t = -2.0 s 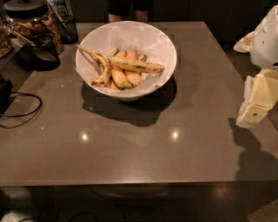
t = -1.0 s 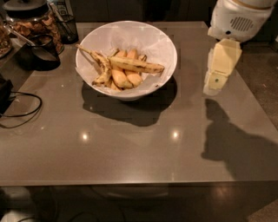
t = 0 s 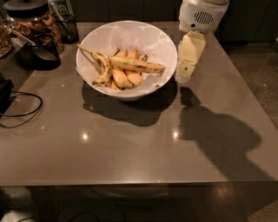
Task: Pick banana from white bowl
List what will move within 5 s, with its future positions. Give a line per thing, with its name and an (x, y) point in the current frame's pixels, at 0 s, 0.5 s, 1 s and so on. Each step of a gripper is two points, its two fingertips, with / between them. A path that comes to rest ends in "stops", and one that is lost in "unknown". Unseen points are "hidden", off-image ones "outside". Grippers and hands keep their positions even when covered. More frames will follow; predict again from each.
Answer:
robot gripper with cream fingers: (182, 80)/(183, 28) (174, 74)/(176, 25) (167, 68)/(170, 22) (159, 62)/(162, 20) (150, 59)/(152, 21) (147, 60)/(150, 24) (147, 64)/(150, 29) (150, 69)/(154, 35) (153, 74)/(156, 41) (151, 75)/(154, 44) (150, 74)/(153, 49)

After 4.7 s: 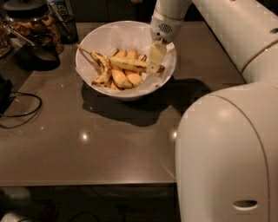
spotted yellow banana: (136, 65) (135, 65) (134, 64) (136, 63) (137, 62) (137, 61) (137, 61) (136, 61) (135, 61) (134, 61) (132, 61)
robot gripper with cream fingers: (151, 75)/(153, 45) (150, 74)/(152, 51) (150, 73)/(152, 58) (149, 73)/(151, 59) (149, 72)/(151, 59) (149, 70)/(152, 57) (149, 69)/(152, 55) (147, 69)/(149, 55) (145, 69)/(147, 54) (143, 69)/(145, 52) (141, 69)/(142, 51)

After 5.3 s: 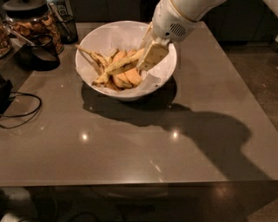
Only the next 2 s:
spotted yellow banana: (132, 60) (131, 59) (130, 59) (131, 62) (132, 67)
robot gripper with cream fingers: (141, 69)/(142, 50) (139, 70)/(140, 49) (138, 71)/(139, 49) (138, 74)/(139, 51) (139, 83)/(141, 55)

